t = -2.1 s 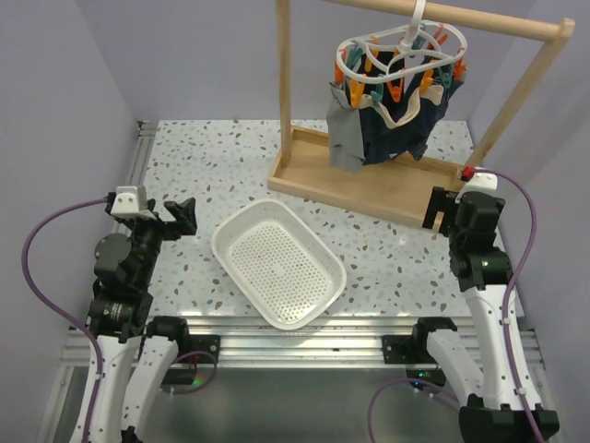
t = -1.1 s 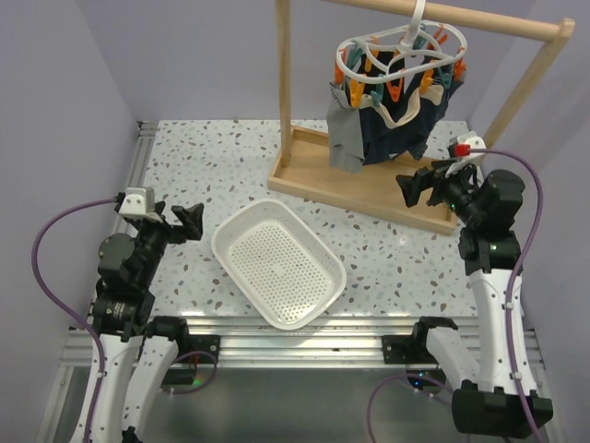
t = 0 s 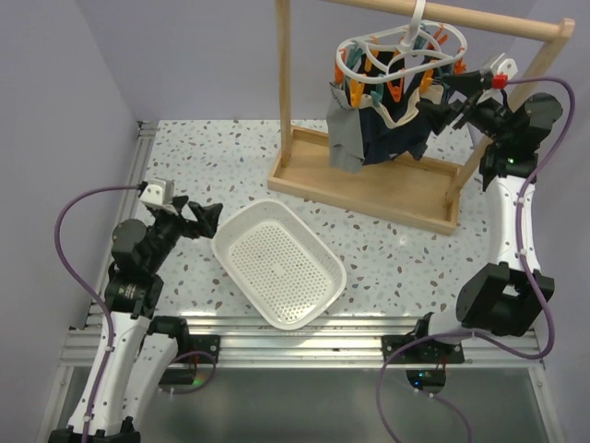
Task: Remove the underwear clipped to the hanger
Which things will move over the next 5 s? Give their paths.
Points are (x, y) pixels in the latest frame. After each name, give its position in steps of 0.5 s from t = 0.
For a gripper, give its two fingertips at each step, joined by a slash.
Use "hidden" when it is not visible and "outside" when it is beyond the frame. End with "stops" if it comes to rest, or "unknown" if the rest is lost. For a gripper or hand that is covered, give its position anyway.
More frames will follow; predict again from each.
navy underwear with beige waistband: (398, 127) (398, 127) (401, 125) (401, 122) (393, 130) (379, 146) (368, 153) (359, 150) stops
gray underwear: (345, 129) (346, 130) (352, 135) (357, 137) (348, 133) (341, 126) (343, 125) (340, 120) stops
dark striped underwear: (431, 111) (430, 109) (426, 105) (422, 101) (423, 102) (426, 107) (432, 112) (439, 114) (438, 109) (438, 113) (438, 115)
robot's right gripper: (417, 103)/(442, 77) (417, 94)/(439, 69) (415, 88)/(433, 63) (411, 85)/(427, 62) (414, 80)/(421, 69) (413, 83)/(421, 72) (409, 105)/(433, 73) (414, 121)/(445, 99) (350, 166)/(369, 132) (343, 128)/(375, 99) (345, 102)/(378, 81)

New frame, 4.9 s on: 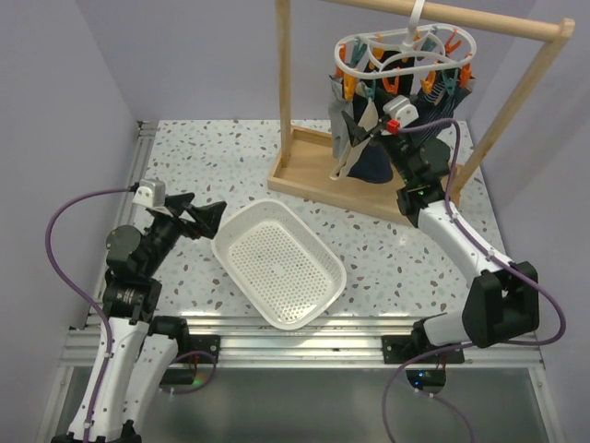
navy underwear with beige waistband: (365, 150) (358, 153) (352, 153) (353, 153) (355, 153) (351, 184) (349, 192) (349, 192) (349, 192) stops
black underwear: (387, 100) (386, 100) (386, 100) (385, 100) (384, 101) (383, 102) (379, 103) stops
dark striped underwear: (437, 114) (439, 116) (439, 117) (438, 117) (438, 118) (439, 118) (435, 120) (431, 120) (429, 124) stops
robot's left gripper: (194, 194)/(224, 201) (195, 194)/(224, 201) (194, 194)/(224, 201) (195, 195)/(224, 203) (195, 196)/(224, 203) (195, 197)/(224, 204) (196, 197)/(225, 204) (206, 198)/(232, 202) (220, 201)/(246, 206) (210, 209)/(238, 210) (208, 214)/(236, 213)
robot's right gripper: (343, 111)/(376, 88) (350, 85)/(376, 69) (352, 83)/(375, 69) (350, 82)/(370, 69) (350, 76)/(367, 67) (354, 74)/(364, 67) (344, 96)/(381, 72) (355, 148)/(388, 116) (342, 212)/(362, 191) (335, 206)/(358, 193) (342, 193)/(342, 193)

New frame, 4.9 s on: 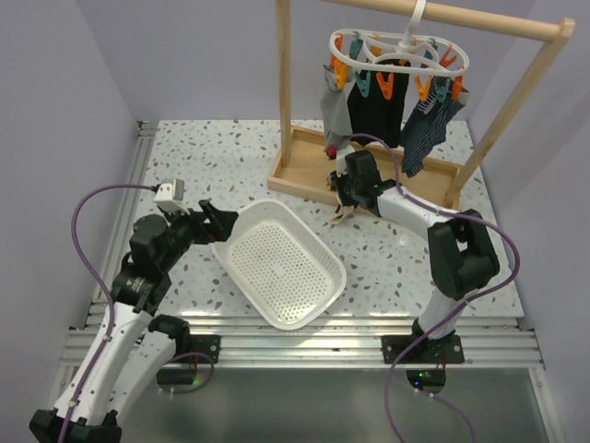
white clip hanger: (399, 56) (399, 56) (399, 56) (399, 56) (399, 56) (399, 56) (399, 56) (404, 58) (408, 60) stops
navy underwear with beige waistband: (348, 193) (338, 188) (309, 240) (283, 274) (277, 265) stops
gray underwear: (336, 112) (336, 113) (338, 113) (337, 113) (337, 113) (337, 113) (337, 113) (350, 127) (364, 141) (373, 152) (387, 157)
dark striped underwear: (429, 125) (429, 125) (429, 125) (429, 125) (429, 125) (429, 125) (429, 125) (431, 116) (434, 107) (424, 99) (408, 92)
robot's left gripper: (208, 213)/(236, 213) (208, 214)/(235, 214) (201, 210)/(230, 216) (196, 211)/(226, 218) (197, 216)/(226, 220) (200, 215)/(227, 219) (202, 215)/(229, 220) (218, 213)/(244, 220) (258, 203)/(280, 213) (301, 176)/(322, 189) (352, 121)/(374, 129)
robot's right gripper: (340, 195)/(345, 193) (337, 194)/(338, 193) (310, 228)/(310, 227) (283, 257)/(283, 256) (294, 242)/(303, 212) (338, 177)/(368, 156) (328, 147)/(351, 131) (346, 137)/(346, 137) (386, 168)/(386, 168) (396, 169)/(396, 169) (412, 168)/(413, 168)

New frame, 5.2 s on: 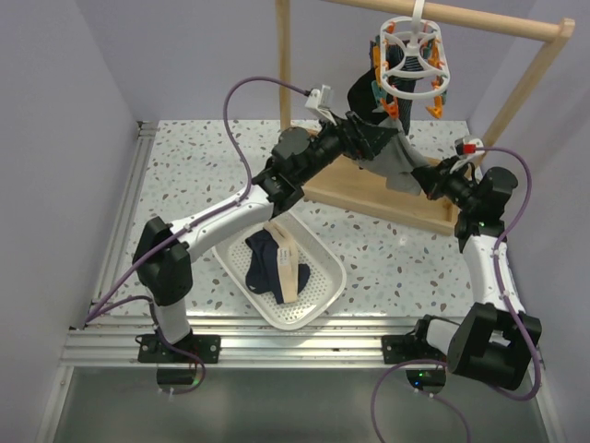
gray underwear: (394, 159) (393, 159) (393, 159) (393, 160) (404, 170) (424, 191) (383, 207) (350, 233) (304, 266) (289, 284) (288, 285)
dark striped underwear: (400, 90) (403, 90) (401, 90) (401, 90) (397, 88) (388, 87) (397, 92) (401, 95) stops
robot's left gripper: (372, 124)/(395, 128) (374, 114)/(399, 109) (382, 107)/(405, 102) (382, 102)/(402, 99) (391, 99)/(393, 99) (373, 109)/(402, 106) (343, 124)/(379, 123) (286, 164)/(320, 172) (234, 213)/(266, 218) (230, 226)/(260, 229) (235, 225)/(266, 230)
robot's right gripper: (414, 169)/(414, 169) (414, 170)/(414, 170) (413, 170)/(413, 170) (413, 172)/(413, 171) (413, 172)/(413, 171) (412, 169)/(412, 169) (399, 180)/(399, 180) (352, 209)/(352, 208) (296, 240)/(296, 239) (294, 252)/(293, 235) (343, 208)/(369, 186)

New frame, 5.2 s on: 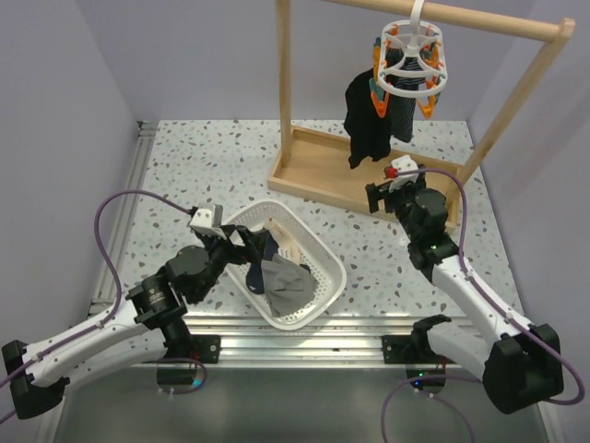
white clip hanger: (411, 61) (411, 61) (411, 61) (413, 61) (418, 60) (423, 60) (420, 55) stops
black underwear: (369, 115) (368, 115) (365, 113) (372, 117) (390, 128) (407, 138) stops
dark striped underwear: (401, 94) (402, 94) (401, 94) (397, 95) (383, 98) (367, 101) (342, 107) (352, 107) (349, 104) stops
robot's left gripper: (235, 225)/(267, 230) (238, 223)/(270, 229) (242, 221)/(274, 227) (244, 219)/(276, 226) (249, 218)/(281, 227) (255, 218)/(286, 228) (267, 215)/(297, 228) (326, 155)/(354, 163) (361, 112)/(390, 108) (371, 98)/(400, 89) (369, 92)/(396, 82)
robot's right gripper: (367, 185)/(398, 172) (355, 161)/(383, 149) (353, 133)/(362, 129) (366, 139)/(367, 139) (397, 155)/(398, 155) (428, 161)/(429, 161) (442, 158)/(443, 158) (441, 152)/(442, 152) (437, 152)/(437, 152) stops

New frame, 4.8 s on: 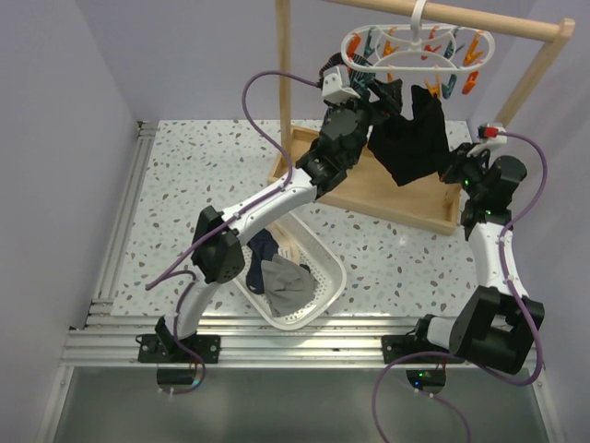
robot's left gripper: (368, 91)/(398, 80) (372, 90)/(393, 83) (367, 87)/(394, 79) (363, 86)/(394, 80) (361, 86)/(392, 81) (363, 81)/(392, 77) (371, 74)/(385, 72) (366, 76)/(389, 74) (363, 78)/(394, 75) (363, 73)/(390, 66) (357, 89)/(391, 84)

